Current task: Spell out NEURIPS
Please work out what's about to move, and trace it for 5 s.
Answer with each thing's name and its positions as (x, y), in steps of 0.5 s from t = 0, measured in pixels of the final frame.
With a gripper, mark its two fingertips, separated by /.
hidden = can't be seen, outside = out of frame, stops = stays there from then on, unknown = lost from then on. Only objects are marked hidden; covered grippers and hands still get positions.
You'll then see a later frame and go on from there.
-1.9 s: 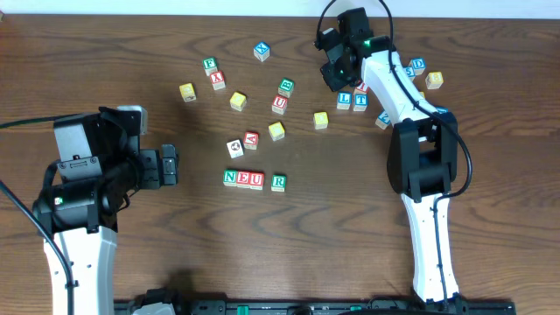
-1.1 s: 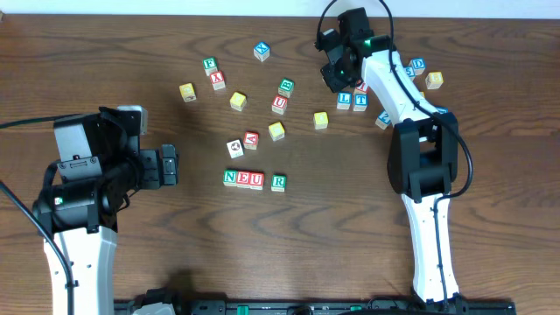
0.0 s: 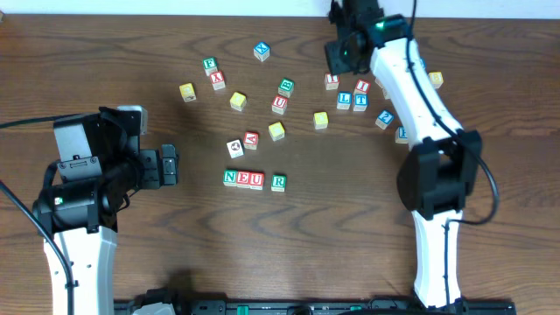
right gripper: (331, 66)/(351, 64) (324, 82)/(344, 81) (322, 81)/(342, 79) (320, 82)/(340, 81) (321, 84)/(340, 82) (322, 84)/(339, 82) (324, 85)/(339, 83) (329, 87)/(344, 85) (311, 126)/(326, 124) (293, 165)/(308, 164) (288, 182)/(303, 181)

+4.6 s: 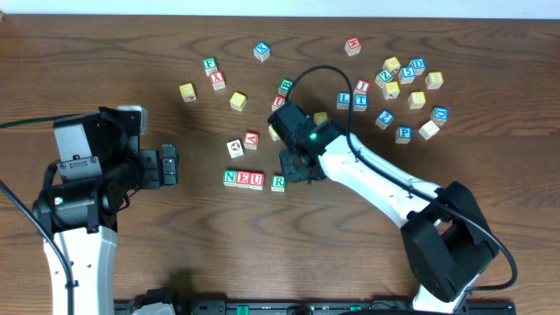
right gripper: (290, 173)/(304, 171) (288, 184)/(303, 184) (283, 186)/(298, 186) (282, 184)/(297, 184) stops

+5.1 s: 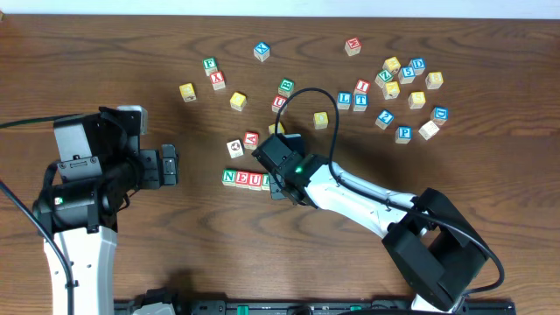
right gripper: (278, 185)/(293, 185) (278, 185)/(294, 185) (277, 185)/(295, 186) (277, 186)/(296, 186) (277, 186)/(296, 186) (277, 186)/(296, 186) (277, 186)/(296, 186) (277, 182)/(297, 183) (295, 185)/(314, 186) (292, 186)/(310, 188) (288, 185)/(304, 186)

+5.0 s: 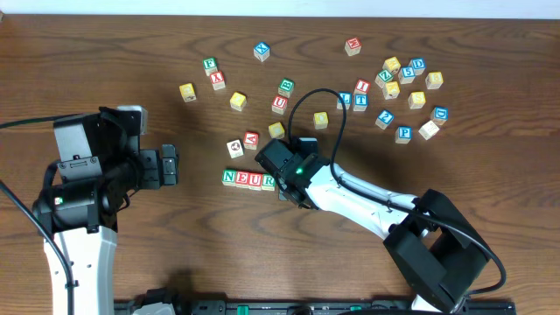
right gripper: (288, 185)/(304, 186) (285, 184)/(301, 186) (285, 184)/(300, 186) (295, 178)/(312, 180) (312, 169)/(331, 171) (336, 159)/(355, 161) (368, 146)/(388, 149) (401, 133)/(421, 136) (412, 135)/(432, 138) (386, 130)/(406, 133) (388, 129)/(408, 132)

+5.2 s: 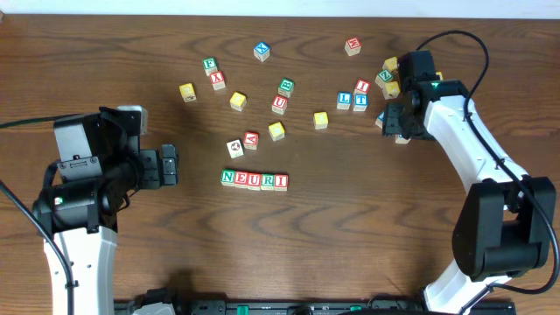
blue letter P block: (403, 135) (403, 135) (403, 135) (403, 135) (403, 135) (401, 134) (398, 134) (391, 124) (383, 111) hidden hidden
right gripper: (388, 129)/(409, 131) (396, 130)/(417, 133) (391, 138)/(411, 141) (390, 134)/(410, 136) (391, 133)/(409, 135) (391, 133)/(407, 135) (390, 133)/(406, 135) (384, 122)/(399, 123) (376, 108)/(391, 109) (316, 144)/(331, 142) (312, 185)/(326, 184)

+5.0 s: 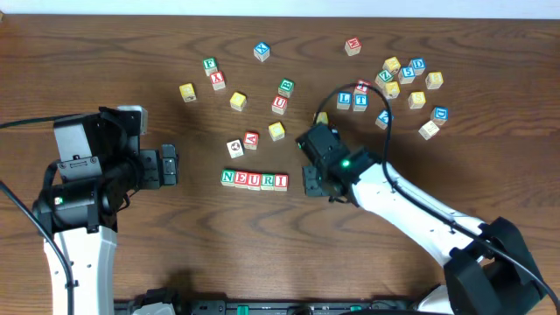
right gripper: (312, 185)/(326, 184) (305, 194)/(320, 193) (298, 191)/(313, 191) (295, 187)/(310, 187) (295, 186)/(310, 186) (294, 184)/(309, 184) (293, 184)/(308, 184) (291, 186)/(306, 186) stops

